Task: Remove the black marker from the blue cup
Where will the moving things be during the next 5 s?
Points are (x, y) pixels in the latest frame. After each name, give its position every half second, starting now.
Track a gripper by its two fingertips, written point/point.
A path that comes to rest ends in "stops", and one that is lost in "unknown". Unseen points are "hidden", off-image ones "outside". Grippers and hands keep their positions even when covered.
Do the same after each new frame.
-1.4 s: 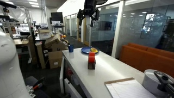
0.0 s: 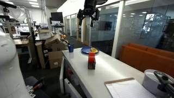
gripper: (92, 27)/(81, 26) (92, 27)/(81, 26) (92, 27)/(81, 26) (95, 22)/(85, 22) (99, 23)/(90, 24) (90, 24)/(82, 23) (86, 33)/(78, 33) (81, 38)/(73, 38) (75, 38)/(67, 38) stops

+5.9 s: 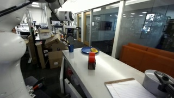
black marker: (70, 47) (70, 47) (70, 47) (70, 47) (71, 47) (71, 45) (72, 40) (77, 41) (79, 43) (80, 44) (82, 44)
gripper: (74, 42)/(67, 42) (74, 43)/(66, 43) (73, 44)/(66, 44) (73, 45)/(67, 44) (71, 45)/(69, 45) (71, 43)/(69, 43) (72, 36)/(70, 36) (78, 37)/(76, 37) (78, 42)/(77, 42) (80, 41)/(79, 41) (81, 40)/(80, 40)

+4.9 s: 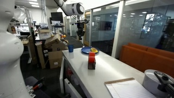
black marker: (82, 43) (82, 46) (84, 48) (85, 52) (86, 54) (86, 55) (85, 55) (85, 57) stops
gripper: (81, 40)/(80, 40) (81, 43)/(80, 43) (81, 46)/(81, 46) (82, 49)/(82, 49) (83, 52)/(82, 52) (82, 53)/(82, 53) (82, 53)/(82, 53) (83, 54)/(81, 54) (81, 49)/(77, 49) (76, 44)/(70, 43) (74, 41)/(66, 38)

